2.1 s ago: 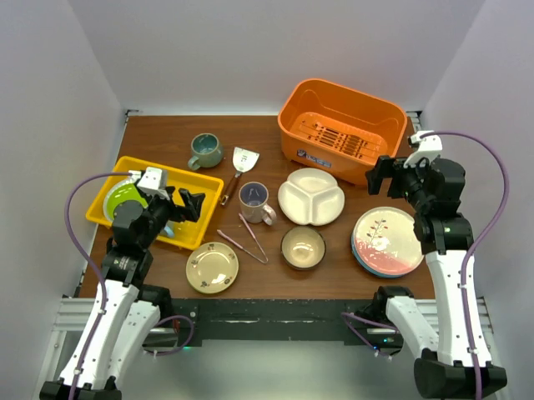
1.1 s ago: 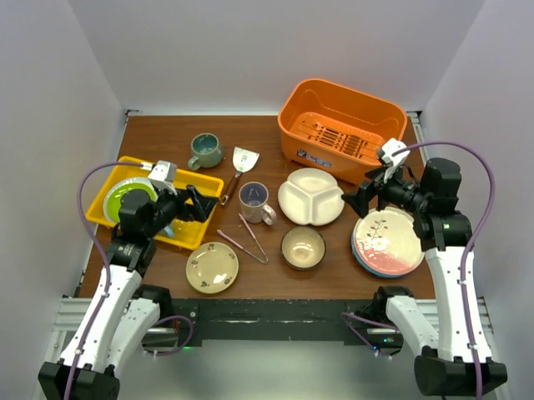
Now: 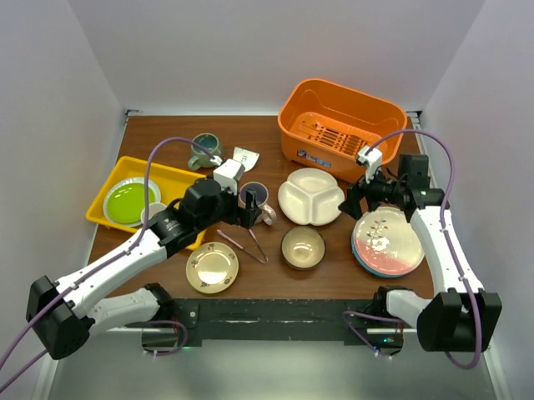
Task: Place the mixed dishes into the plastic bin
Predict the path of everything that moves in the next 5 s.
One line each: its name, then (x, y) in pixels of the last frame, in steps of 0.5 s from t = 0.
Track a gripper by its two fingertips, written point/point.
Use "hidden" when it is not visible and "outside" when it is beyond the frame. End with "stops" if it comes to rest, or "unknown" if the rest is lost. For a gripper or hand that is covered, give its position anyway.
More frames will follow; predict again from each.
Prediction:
robot's left gripper: (235, 200)/(260, 210) (235, 199)/(261, 211) (230, 203)/(256, 214) (229, 202)/(255, 214) (228, 203)/(255, 213) (230, 203)/(256, 213) (236, 202)/(261, 211) (240, 203)/(264, 212) (255, 195)/(274, 217) (282, 188)/(282, 218) (296, 193)/(293, 213)
robot's right gripper: (339, 207)/(356, 190) (324, 231)/(324, 206) (330, 226)/(325, 208) (327, 225)/(324, 218) (324, 222)/(322, 218) (320, 218)/(320, 217) (317, 212)/(317, 211) (316, 213)/(316, 213) (315, 210)/(315, 210) (319, 211)/(319, 210) (322, 211)/(322, 211)

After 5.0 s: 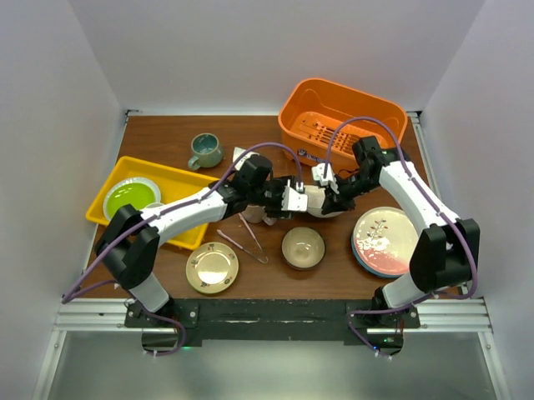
white three-compartment plate: (315, 201) (315, 203) (312, 200) (311, 192) (310, 203) (309, 197) (310, 190) (313, 181) (317, 167) (322, 151) (322, 120)
robot's left gripper: (296, 192)/(294, 211) (296, 203)/(294, 213) (294, 217)/(294, 219) (294, 211)/(294, 213) (293, 227)/(293, 229) (294, 225)/(294, 227) (300, 217)/(300, 218) (304, 210)/(304, 212) (307, 196)/(311, 216) (263, 155)/(289, 184) (238, 177)/(260, 201)
robot's right gripper: (322, 211)/(322, 211) (322, 212)/(322, 212) (324, 201)/(324, 201) (335, 193)/(337, 181) (339, 176)/(357, 156) (339, 170)/(362, 168) (334, 175)/(353, 177) (340, 176)/(343, 177) (341, 172)/(345, 173) (345, 147)/(349, 148) (348, 110)/(352, 112)

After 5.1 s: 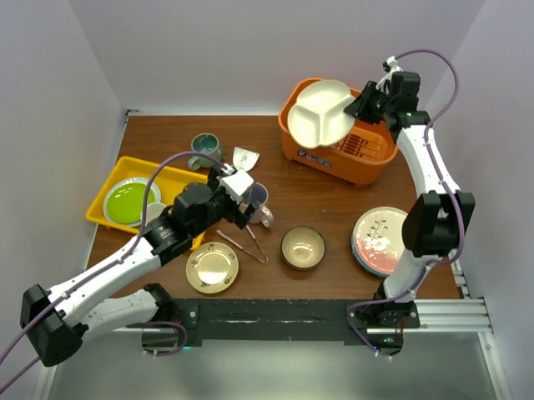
white three-compartment plate: (322, 114) (331, 113) (327, 125) (322, 130) stops
robot's left gripper: (234, 180)/(257, 203) (229, 184)/(252, 207) (228, 184)/(252, 206) (228, 184)/(252, 206) (228, 185)/(251, 207) (226, 185)/(250, 206) (222, 180)/(247, 201) (232, 186)/(256, 202) (245, 194)/(265, 209) (252, 199)/(270, 213) (254, 201)/(271, 215)
robot's right gripper: (347, 109)/(351, 111) (354, 111)/(357, 113) (347, 128)/(351, 130) (336, 125)/(345, 130) (335, 129)/(350, 134) (338, 121)/(360, 121) (345, 118)/(370, 106) (348, 149)/(373, 130) (365, 184)/(389, 167) (395, 212)/(418, 200) (408, 229)/(425, 222)

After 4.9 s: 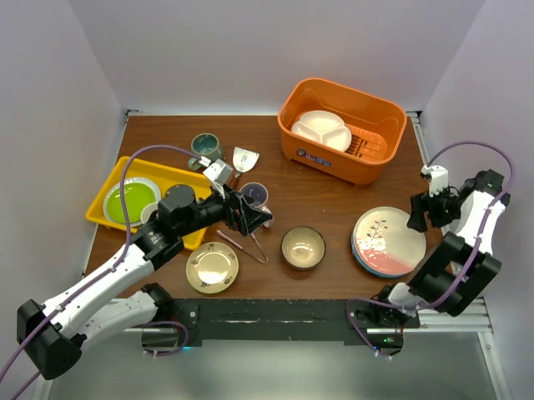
robot's left gripper: (253, 200)/(271, 215) (254, 204)/(271, 218) (255, 205)/(272, 219) (259, 207)/(275, 222) (287, 206)/(304, 224) (318, 201)/(336, 217) (336, 204)/(353, 218) (345, 219)/(360, 230) (345, 227)/(358, 237) (348, 234)/(357, 240) (347, 236)/(353, 240)
robot's right gripper: (408, 225)/(427, 217) (409, 233)/(423, 227) (413, 234)/(418, 232) (417, 230)/(418, 230) (415, 224)/(416, 224) (413, 219)/(413, 219) (409, 216)/(409, 216) (402, 218)/(402, 218) (401, 218)/(401, 218) (401, 218)/(401, 218) (398, 221)/(398, 221)

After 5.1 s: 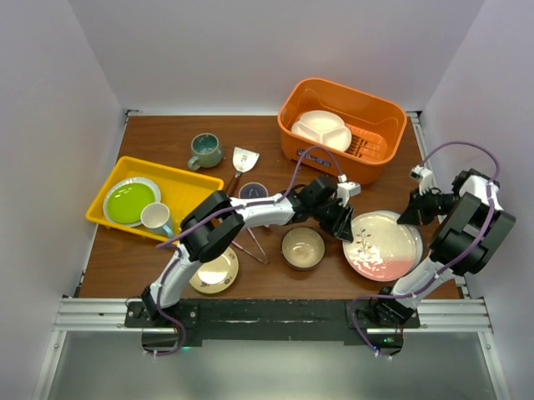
cream and pink plate with twig motif: (380, 247) (373, 247) (370, 244) (372, 235) (369, 216) (365, 196) (355, 184) (344, 173) (342, 155) (345, 131) (342, 111)
robot's left gripper: (347, 236)/(353, 240) (343, 236)/(349, 239) (344, 232)/(345, 232) (345, 220)/(345, 220) (341, 202)/(342, 203) (335, 185)/(336, 185) (324, 173)/(325, 173) (310, 161)/(312, 162) (262, 117)/(275, 123) (214, 146)/(237, 158) (207, 160)/(231, 174)
robot's right gripper: (397, 221)/(397, 221) (390, 219)/(390, 219) (389, 216)/(389, 216) (382, 216)/(387, 211) (382, 209)/(391, 199) (371, 200)/(380, 189) (364, 183)/(367, 180) (353, 170)/(353, 169) (353, 151)/(353, 150) (354, 129)/(355, 128) (341, 126)/(342, 126)

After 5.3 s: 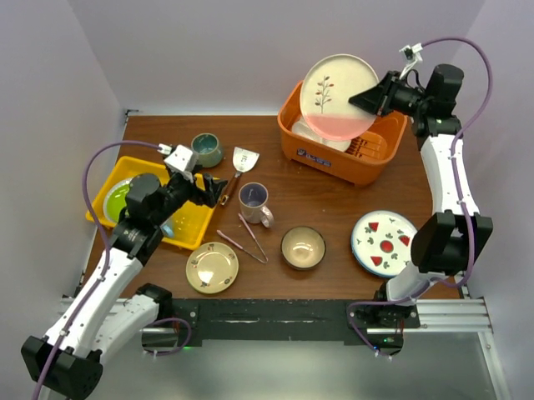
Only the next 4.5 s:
cream and pink plate with twig motif: (340, 97) (358, 103) (362, 120) (364, 129) (365, 129) (371, 130) (373, 132) (372, 135) stops
robot's left gripper: (202, 166)/(226, 180) (196, 184)/(220, 197) stops
robot's right gripper: (351, 99)/(353, 98) (370, 101)/(373, 102) (367, 125)/(370, 127) (372, 131)/(375, 132) (372, 131)/(375, 132) (379, 129)/(383, 131) (380, 133)/(383, 134) (376, 136)/(380, 138) (376, 134)/(380, 136) (375, 132)/(381, 135)

